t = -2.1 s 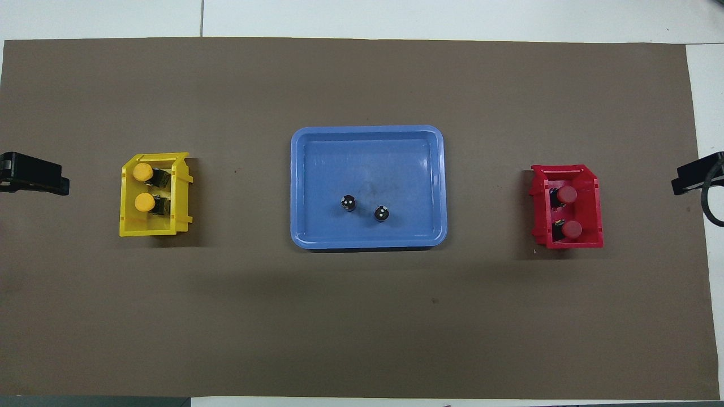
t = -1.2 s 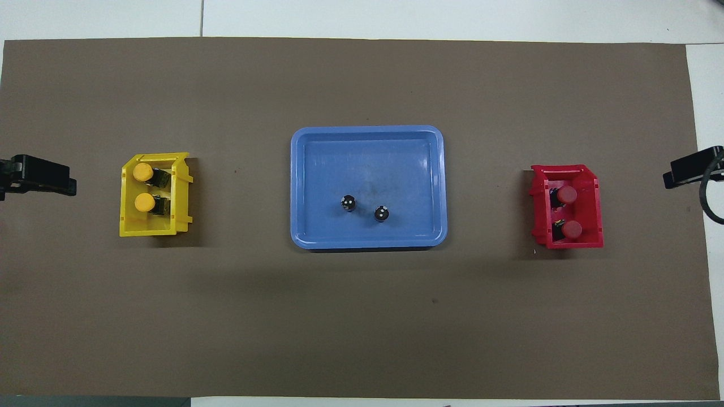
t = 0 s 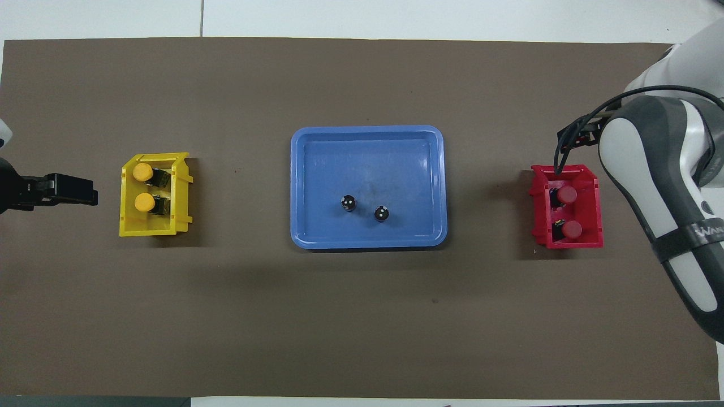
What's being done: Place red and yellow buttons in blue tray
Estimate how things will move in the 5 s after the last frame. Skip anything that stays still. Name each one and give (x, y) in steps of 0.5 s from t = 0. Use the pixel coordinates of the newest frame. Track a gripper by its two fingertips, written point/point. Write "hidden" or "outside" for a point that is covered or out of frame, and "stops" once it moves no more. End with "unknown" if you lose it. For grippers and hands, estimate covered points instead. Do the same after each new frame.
red push button: (563, 196) (563, 196) (563, 196) (563, 196) (563, 196) (564, 194) (568, 177) (500, 141) hidden hidden hidden
robot's left gripper: (90, 197)/(29, 203) (88, 197)/(27, 203) (85, 197)/(24, 204) (84, 197)/(24, 204) (84, 197)/(23, 204) (84, 197)/(23, 204) (84, 197)/(23, 204) (84, 197)/(23, 204) (84, 197)/(23, 204) (86, 197)/(26, 203) (140, 194)/(92, 199)
robot's right gripper: (609, 144)/(563, 147) (589, 171)/(555, 173) (581, 184)/(550, 186) (578, 185)/(550, 189) (582, 194)/(554, 197) (579, 194)/(559, 197) (598, 167)/(578, 170) (488, 137)/(467, 136) (407, 146)/(389, 143) (410, 158)/(393, 155) (426, 150)/(390, 143)

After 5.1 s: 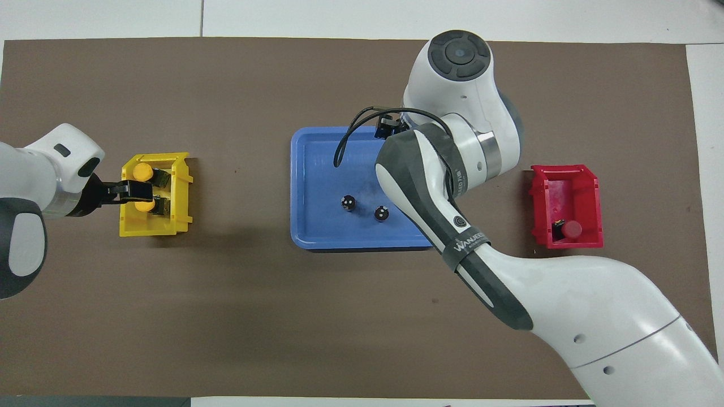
red push button: (568, 230) (568, 230) (568, 230) (568, 230) (568, 230) (568, 230) (568, 230) (568, 229) (568, 227) (579, 202) (555, 170)
yellow push button: (150, 203) (150, 203) (150, 203) (150, 203) (149, 203) (142, 199) (213, 184) (292, 170) (337, 163) (348, 160) (348, 158)
robot's left gripper: (145, 194)/(98, 200) (157, 193)/(125, 197) (156, 192)/(124, 197) (157, 195)/(125, 199) (154, 198)/(134, 200) (140, 189)/(120, 192) (193, 160)/(172, 166) (314, 162)/(295, 168) (347, 151)/(330, 156) (354, 150)/(331, 156) (354, 134)/(313, 144)
robot's right gripper: (433, 146)/(392, 139) (578, 146)/(530, 147) (579, 194)/(544, 197) (584, 204)/(552, 209) (581, 212)/(552, 217) (584, 216)/(555, 221) (590, 220)/(561, 225) (587, 223)/(559, 228) (580, 221)/(563, 224) (600, 195)/(581, 199) (570, 162)/(548, 164)

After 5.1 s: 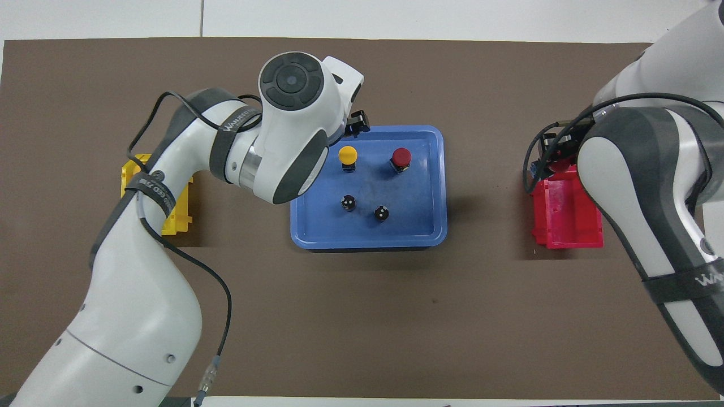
red push button: (552, 166) (456, 145) hidden hidden hidden hidden hidden hidden (377, 158) stops
yellow push button: hidden (150, 174) (150, 174) (150, 174) (150, 174) (150, 174) (150, 174) (150, 174) (150, 174) (157, 165) (189, 148)
robot's left gripper: (348, 131)/(307, 142) (209, 151)/(153, 155) (81, 181)/(24, 185) (178, 172)/(132, 179) (151, 166)/(117, 170) (153, 161)/(122, 166) (150, 161)/(122, 167) (151, 163)/(128, 168) (151, 163)/(130, 168) (153, 161)/(135, 165) (191, 132)/(169, 138)
robot's right gripper: (564, 158)/(542, 160) (475, 140)/(453, 137) (390, 144)/(370, 140) (388, 143)/(369, 139) (387, 154)/(369, 150) (389, 156)/(369, 152) (389, 155)/(369, 151) (400, 148)/(379, 143) (512, 114)/(478, 110) (629, 123)/(569, 124) (703, 171)/(639, 171)

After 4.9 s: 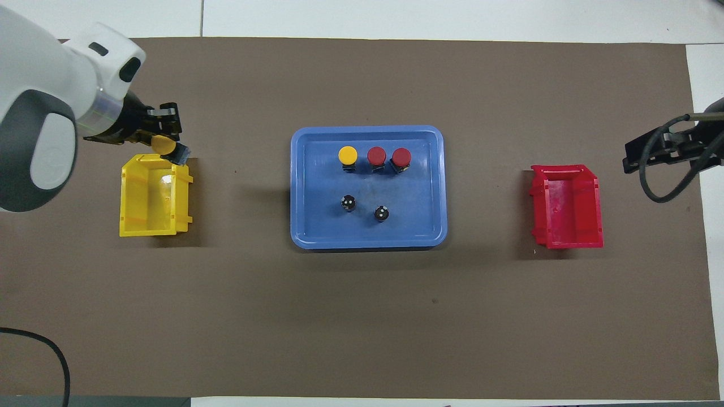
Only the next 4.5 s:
yellow push button: (170, 148) (276, 147) (315, 153) (321, 155) stops
robot's left gripper: (171, 134)/(148, 139) (283, 132)/(265, 142) (318, 137)/(302, 149) (322, 139)/(307, 150) (320, 143)/(306, 154) (322, 130)/(288, 154) (266, 139)/(218, 156) (105, 169)/(39, 172) (65, 201)/outside (65, 182)/(2, 182)
robot's right gripper: (693, 165)/(629, 166) outside/(690, 196) outside/(686, 185) outside/(681, 185) stops

